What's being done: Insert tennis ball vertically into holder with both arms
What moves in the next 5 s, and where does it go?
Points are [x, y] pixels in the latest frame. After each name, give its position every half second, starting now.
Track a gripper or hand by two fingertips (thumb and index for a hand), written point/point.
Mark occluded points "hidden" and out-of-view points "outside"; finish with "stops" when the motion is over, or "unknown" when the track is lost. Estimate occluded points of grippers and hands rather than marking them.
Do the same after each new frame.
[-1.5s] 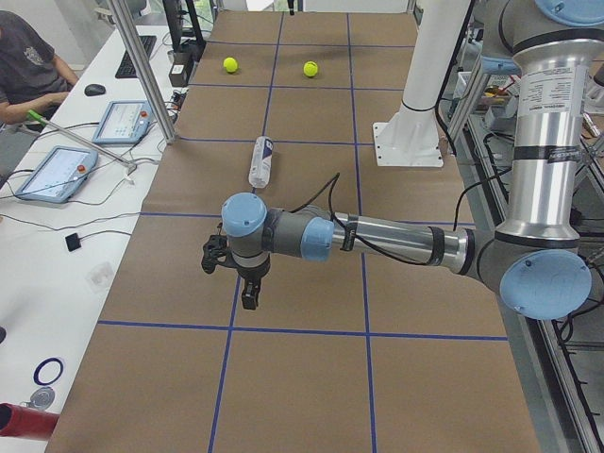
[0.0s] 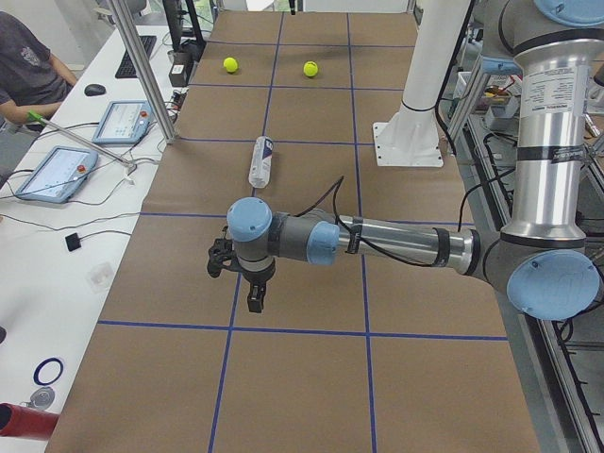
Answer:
robot's left gripper: [259, 307]/[266, 275] [258, 305]/[265, 273] [249, 286]/[261, 258] [236, 229]/[256, 210] [247, 169]/[270, 159] [256, 133]/[279, 129] [254, 124]/[276, 123] [257, 129]/[278, 131] [255, 132]/[276, 136] [253, 139]/[274, 142] [257, 142]/[278, 146]

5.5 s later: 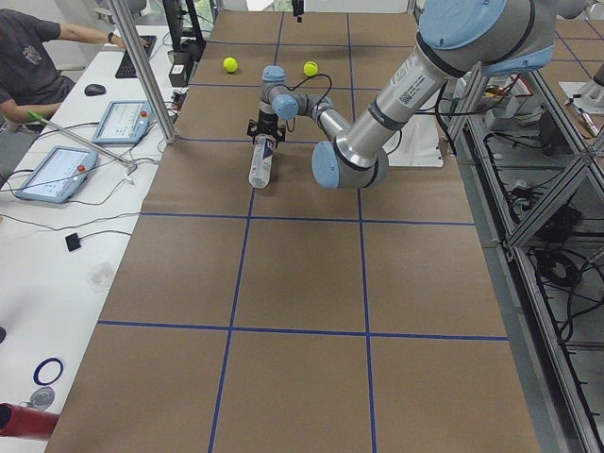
clear tennis ball can: [261, 161] [261, 161] [261, 160] [259, 145] [257, 130] [255, 116] [263, 111] [272, 107] [278, 104] stops
hand on the right: [132, 49]/[147, 46] outside outside outside outside outside outside outside [83, 61]/[90, 65] [118, 54]/[131, 53] [104, 62]/[114, 62]
robot's left gripper: [255, 145]/[275, 148] [253, 146]/[273, 150] [253, 148]/[272, 151] [253, 144]/[271, 148] [243, 112]/[260, 116] [246, 86]/[263, 84] [255, 78]/[272, 74] [262, 82]/[280, 76] [265, 84]/[282, 78] [266, 87]/[283, 82] [267, 88]/[284, 82]
robot's right gripper: [299, 23]/[295, 17] [299, 23]/[295, 18] [299, 24]/[295, 18] [299, 24]/[295, 19] [298, 24]/[294, 19] [292, 27]/[289, 22] [292, 39]/[291, 33] [298, 50]/[296, 43] [304, 59]/[302, 52] [309, 66]/[306, 57] [311, 69]/[308, 60]

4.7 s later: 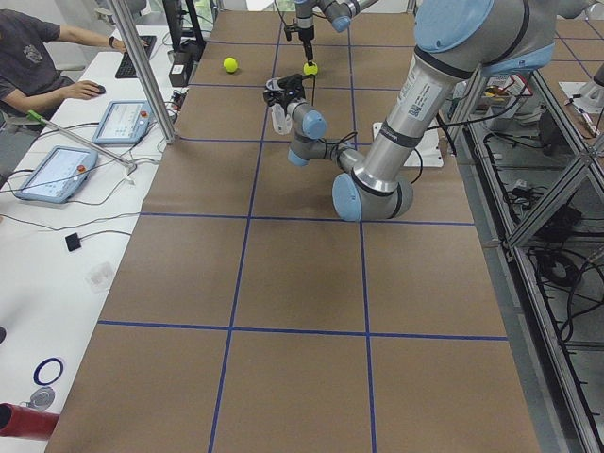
clear tennis ball can: [279, 107] [281, 107] [282, 108] [283, 109] [284, 110] [286, 112] [289, 114] stops
yellow tennis ball: [311, 69] [311, 69] [310, 69] [309, 69] [309, 70] [303, 68] [293, 64] [286, 64] [285, 72] [284, 79] [287, 83]
hand on the left: [92, 82]/[103, 87] [92, 81]/[103, 86] [92, 81]/[103, 86] [92, 82]/[103, 86] [92, 82]/[103, 86] [85, 79]/[96, 84] [73, 75]/[84, 80] [66, 72]/[76, 77] outside outside outside
hand on the right: [131, 51]/[146, 48] [87, 68]/[95, 71] outside outside outside outside outside [68, 80]/[73, 88] outside outside outside
robot's left gripper: [267, 88]/[284, 82] [268, 88]/[284, 82] [268, 88]/[285, 83] [268, 88]/[285, 83] [270, 91]/[287, 85] [277, 97]/[293, 90] stops
robot's right gripper: [310, 67]/[307, 58] [312, 71]/[309, 61] [313, 73]/[310, 63] [313, 75]/[310, 65] [311, 75]/[309, 68] [299, 79]/[299, 72] [289, 72]/[291, 67] [286, 64]/[288, 60] [284, 75]/[287, 71] [284, 85]/[288, 80] [287, 91]/[291, 85]

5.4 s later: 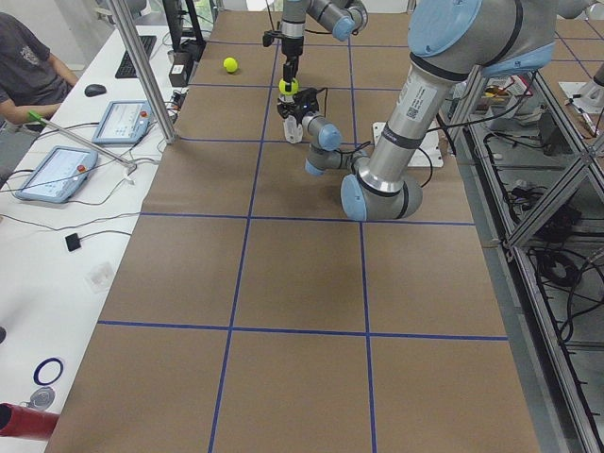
robot's right gripper: [288, 92]/[292, 86] [289, 92]/[292, 86] [289, 93]/[293, 86] [289, 93]/[294, 84] [289, 92]/[294, 83] [282, 83]/[288, 75] [278, 79]/[284, 71] [254, 62]/[260, 52] [231, 58]/[237, 49] [222, 59]/[228, 49] [225, 67]/[231, 57]

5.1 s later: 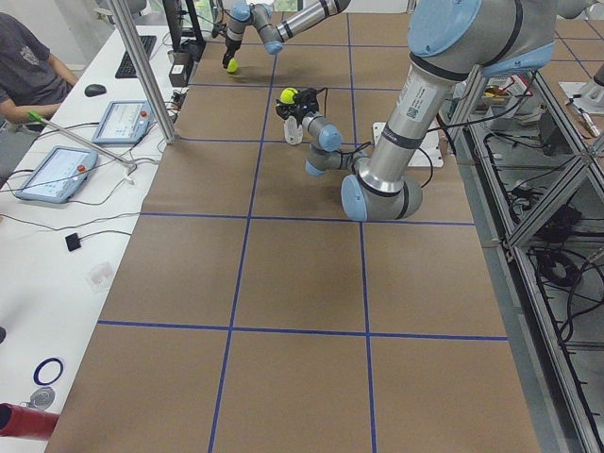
yellow tennis ball: [290, 96] [290, 96] [290, 96] [290, 96] [290, 96] [291, 96] [291, 97] [292, 97] [293, 110] [294, 126] [294, 136]
yellow tennis ball: [230, 65] [229, 64] [229, 63] [245, 63] [265, 63] [286, 64] [290, 69] [290, 76] [290, 81] [291, 85] [292, 90]
robot's right gripper: [225, 68]/[231, 57] [227, 70]/[232, 61] [227, 70]/[232, 62] [224, 63]/[229, 56] [259, 52]/[265, 47] [286, 66]/[292, 62] [292, 75]/[298, 70] [288, 81]/[293, 77] [289, 90]/[294, 85] stops

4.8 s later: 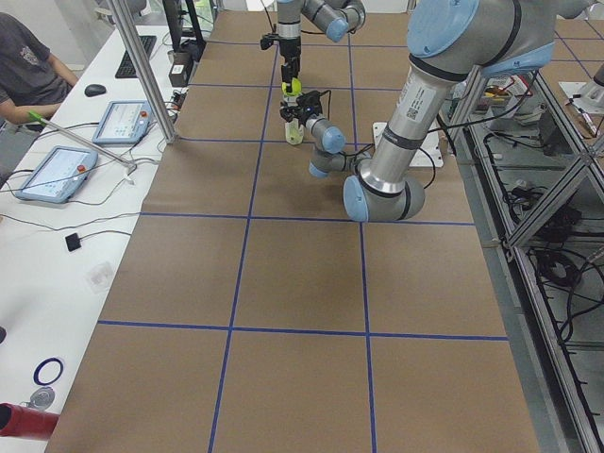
yellow tennis ball: [292, 88] [292, 94] [292, 103] [293, 115] [293, 123] stops
robot's left gripper: [282, 104]/[301, 95] [282, 104]/[301, 96] [282, 104]/[301, 96] [283, 103]/[302, 95] [286, 109]/[306, 100] [271, 130]/[291, 118] [228, 161]/[243, 147] [194, 174]/[208, 159] [203, 199]/[207, 174] [205, 250]/[212, 222] [221, 299]/[226, 267]
robot's right gripper: [289, 93]/[294, 87] [289, 94]/[294, 88] [288, 94]/[295, 85] [287, 89]/[293, 81] [277, 75]/[285, 68] [270, 56]/[276, 49] [267, 39]/[270, 29] [265, 33]/[267, 24] [270, 26]/[271, 17] [276, 13]/[277, 5] [274, 12]/[275, 4]

